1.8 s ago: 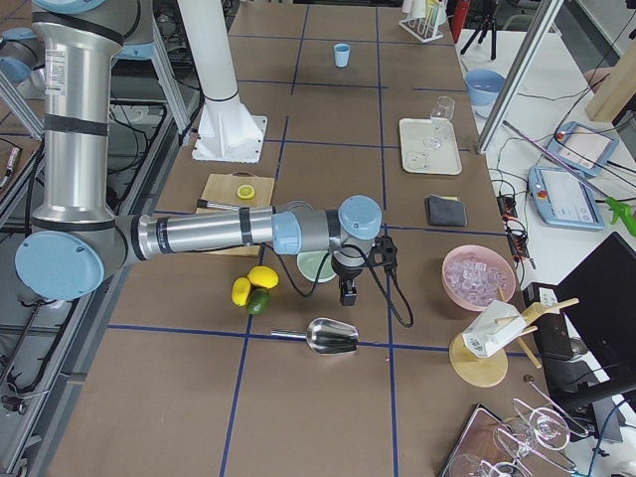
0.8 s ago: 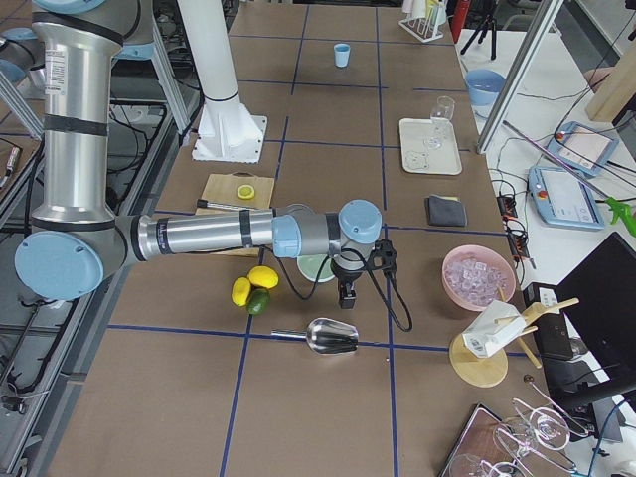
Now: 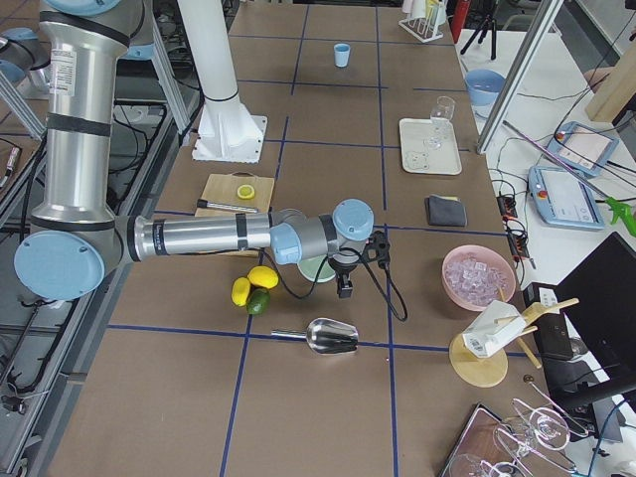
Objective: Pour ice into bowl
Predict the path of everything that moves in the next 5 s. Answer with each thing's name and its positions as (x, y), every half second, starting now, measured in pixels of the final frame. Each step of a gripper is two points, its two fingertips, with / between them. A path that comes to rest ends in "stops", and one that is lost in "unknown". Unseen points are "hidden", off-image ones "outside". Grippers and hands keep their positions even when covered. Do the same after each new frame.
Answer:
light green bowl: (317, 264) (317, 264) (317, 264) (317, 264) (321, 237) (327, 192) (333, 147) (335, 130) (335, 121) stops
robot's left gripper: outside outside outside outside outside outside outside outside outside (361, 8)/(356, 14) (351, 14)/(347, 20)
robot's right gripper: (335, 260)/(340, 291) (331, 256)/(333, 284) (321, 260)/(321, 286) (319, 270)/(320, 290) (321, 275)/(321, 277) (334, 223)/(334, 225) (334, 160)/(333, 161) (325, 129)/(325, 130) (328, 125)/(327, 126) (343, 100)/(336, 116) (349, 102)/(339, 123)

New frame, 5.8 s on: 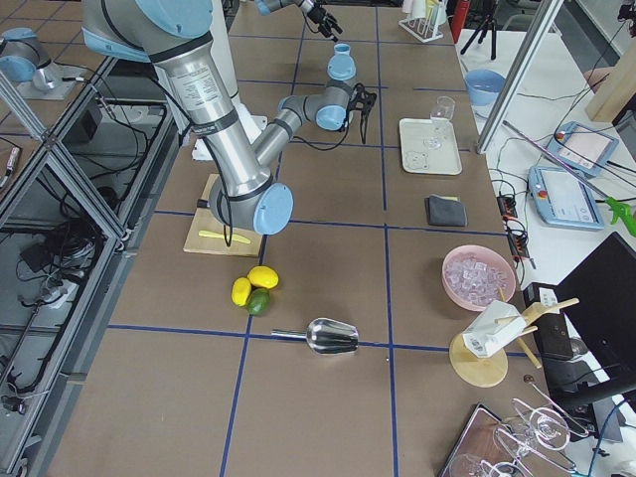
light blue cup: (342, 55) (342, 55) (342, 55) (342, 55) (342, 55) (342, 54) (344, 54) (346, 56) (348, 59) (351, 61) (347, 73)
robot's left gripper: (341, 30)/(336, 38) (333, 38)/(329, 47) (332, 44)/(329, 52) (333, 47)/(331, 56) (336, 47)/(334, 56) (341, 48)/(340, 58) (346, 50)/(345, 60) (351, 50)/(350, 59) (357, 49)/(355, 59) (359, 58)/(354, 69) (353, 77)/(346, 92)
robot's right gripper: (351, 108)/(341, 128) (352, 108)/(342, 129) (364, 115)/(353, 137) (364, 121)/(354, 144) (363, 123)/(353, 146) (363, 124)/(352, 146) (363, 123)/(352, 145) (363, 123)/(352, 146) (362, 123)/(351, 146) (362, 127)/(351, 150) (361, 140)/(349, 162)

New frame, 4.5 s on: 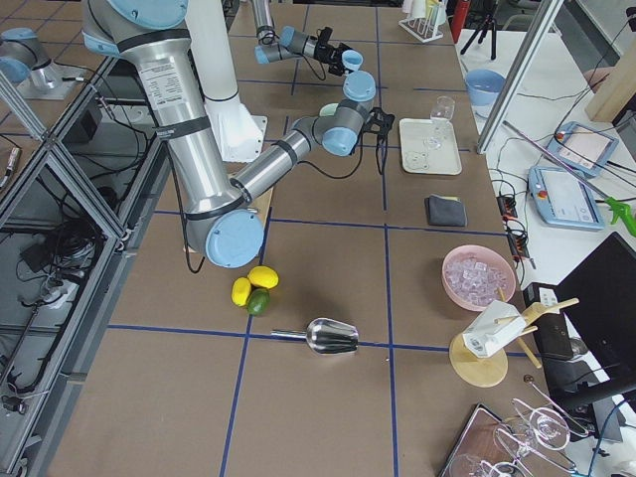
light blue cup: (351, 62) (346, 74) (342, 86) (341, 88) (341, 86) (338, 87) (336, 85) (339, 69) (342, 50) (346, 41) (351, 40)
robot's left gripper: (359, 59)/(354, 71) (353, 78)/(346, 92) (352, 81)/(344, 93) (352, 84)/(345, 89) (351, 84)/(343, 87) (349, 80)/(340, 87) (344, 74)/(334, 86) (345, 58)/(338, 72) (345, 48)/(340, 59) (351, 32)/(348, 42) (356, 36)/(355, 44)
robot's right gripper: (362, 128)/(351, 150) (361, 141)/(349, 163) (361, 147)/(349, 169) (362, 147)/(349, 168) (363, 148)/(351, 169) (363, 137)/(351, 158) (363, 131)/(352, 152) stops

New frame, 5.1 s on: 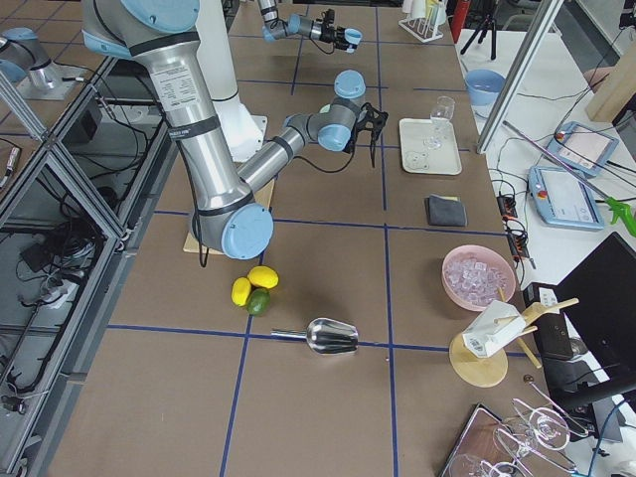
light blue cup: (352, 40) (349, 45) (346, 50) (342, 54) (340, 54) stops
robot's left gripper: (356, 36)/(355, 45) (354, 41)/(354, 49) (349, 48)/(349, 55) (345, 51)/(344, 59) (342, 48)/(340, 59) (333, 48)/(326, 59) (325, 44)/(314, 54) (320, 39)/(307, 48) (328, 33)/(315, 42) stops
robot's right gripper: (361, 128)/(350, 150) (361, 127)/(350, 149) (360, 128)/(349, 149) (359, 128)/(349, 150) (359, 127)/(349, 149) (359, 127)/(348, 148) (355, 125)/(345, 147) (339, 119)/(329, 140) (324, 114)/(315, 133) (330, 115)/(322, 132) (330, 121)/(325, 133)

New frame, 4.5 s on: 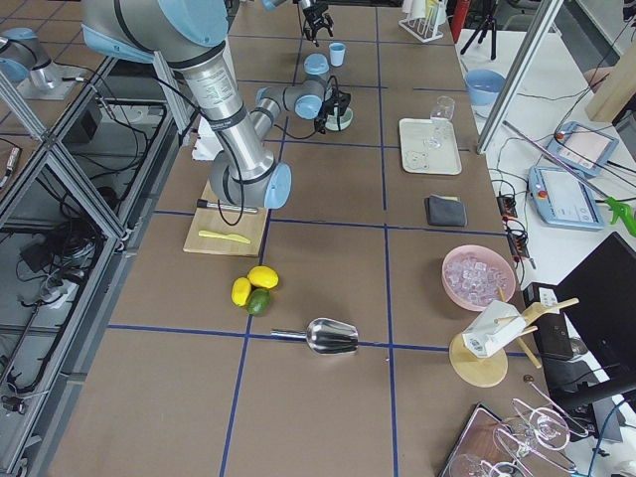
light green bowl: (337, 117) (336, 117) (337, 123) (341, 142) (341, 179) (337, 229) (337, 238) (336, 243) stops
robot's left gripper: (330, 34)/(317, 44) (331, 34)/(318, 44) (331, 34)/(317, 44) (331, 35)/(318, 44) (331, 35)/(318, 44) (331, 35)/(318, 45) (336, 28)/(324, 37) (347, 15)/(338, 22) outside/(344, 6) outside/(340, 4) outside
robot's right gripper: (330, 115)/(322, 132) (330, 121)/(325, 133) (332, 128)/(331, 129) (337, 152)/(337, 153) (341, 211)/(341, 212) (335, 246)/(335, 247) (337, 262)/(337, 263) (345, 247)/(346, 261) (364, 238)/(361, 268) (353, 273)/(354, 306) (350, 272)/(351, 305)

